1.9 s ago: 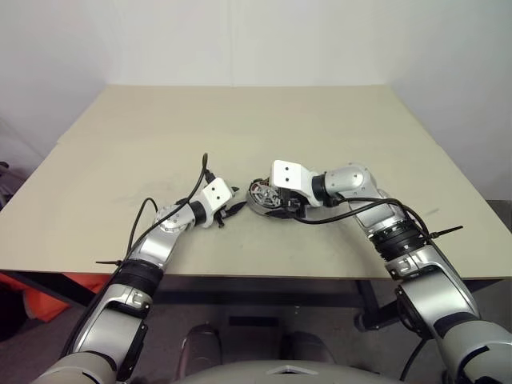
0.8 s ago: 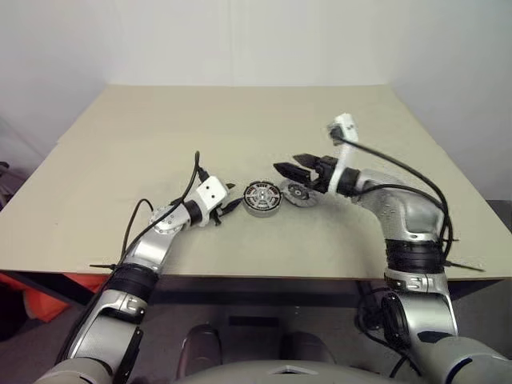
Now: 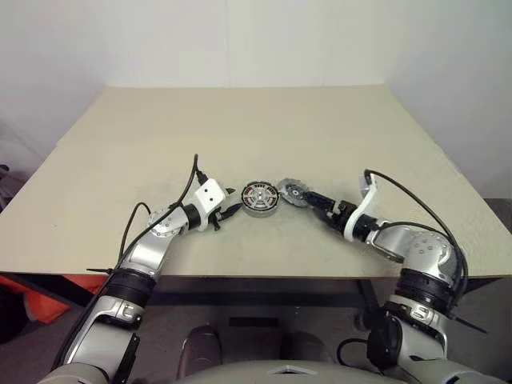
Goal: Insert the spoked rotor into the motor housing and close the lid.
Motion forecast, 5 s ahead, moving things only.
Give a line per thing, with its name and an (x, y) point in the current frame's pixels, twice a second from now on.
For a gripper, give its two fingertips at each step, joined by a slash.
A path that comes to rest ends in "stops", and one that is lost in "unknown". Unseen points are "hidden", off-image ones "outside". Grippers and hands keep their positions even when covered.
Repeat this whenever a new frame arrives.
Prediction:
round grey lid: (295, 193) (290, 186) (285, 179) (267, 182) (259, 191) stops
left gripper: (235, 190)/(243, 203) (232, 190)/(241, 203) (229, 190)/(238, 203) (226, 190)/(235, 202) (217, 187)/(227, 199) stops
right gripper: (302, 194)/(307, 205) (289, 181)/(293, 194) (275, 169)/(280, 183) (260, 163)/(267, 180) (254, 175)/(272, 175) (250, 184)/(271, 173) (246, 192)/(266, 175) (246, 193)/(263, 178) (249, 191)/(264, 177) (243, 196)/(263, 177) (245, 196)/(261, 178)

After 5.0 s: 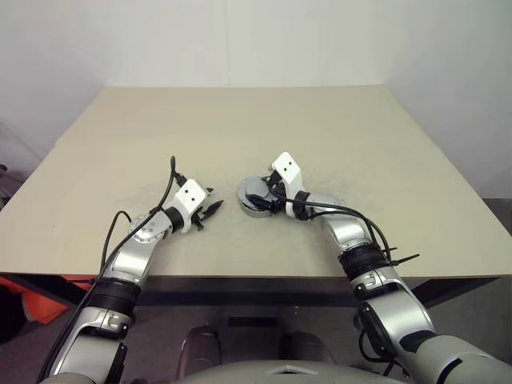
right gripper: (245, 196)/(261, 178) (249, 199)/(263, 182) (251, 201)/(264, 183) stops

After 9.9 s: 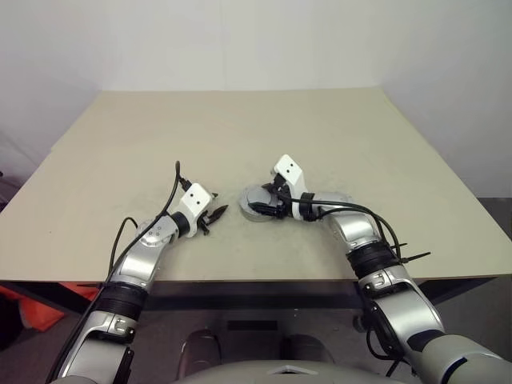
left gripper: (218, 194)/(228, 205) (218, 194)/(228, 205) (217, 195)/(228, 205) (221, 194)/(230, 203) (231, 191)/(237, 197) (241, 189)/(245, 190) (241, 194)/(245, 196) (243, 200)/(247, 202) (244, 202)/(248, 204) stops
right gripper: (248, 205)/(262, 186) (247, 203)/(261, 184) (247, 203)/(261, 184) (247, 203)/(261, 184) (247, 203)/(260, 184) (246, 203)/(260, 184) (246, 205)/(261, 184) (246, 208)/(261, 185) (250, 206)/(265, 187) (260, 198)/(275, 193) (270, 191)/(284, 199)

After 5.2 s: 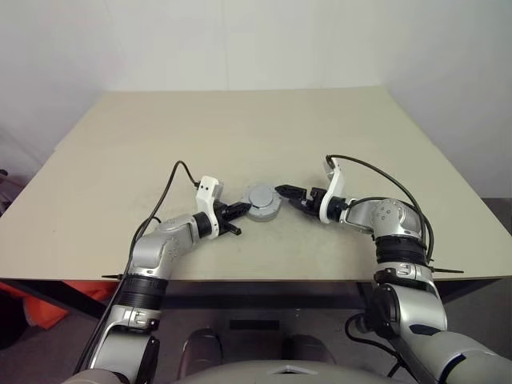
round metal motor housing: (262, 203) (258, 201) (254, 198) (253, 186) (251, 167) (246, 154) (241, 151) (240, 151) (240, 155) (222, 158) (154, 182)
round grey lid: (262, 199) (257, 197) (253, 193) (253, 181) (251, 162) (246, 150) (241, 146) (240, 147) (239, 151) (221, 154) (154, 177)
left gripper: (247, 203)/(252, 206) (244, 203)/(249, 205) (240, 202)/(245, 204) (231, 190)/(232, 196) (216, 169)/(214, 182) (211, 152)/(211, 170) (224, 142)/(225, 166) (232, 139)/(229, 165) (233, 143)/(229, 166) (214, 147)/(212, 170) (146, 170)/(151, 190)
right gripper: (274, 188)/(288, 201) (263, 188)/(277, 201) (250, 189)/(263, 202) (247, 176)/(260, 191) (247, 157)/(257, 173) (243, 144)/(252, 160) (237, 140)/(248, 157) (236, 140)/(247, 158) (238, 135)/(250, 158) (247, 135)/(261, 152) (254, 138)/(269, 154)

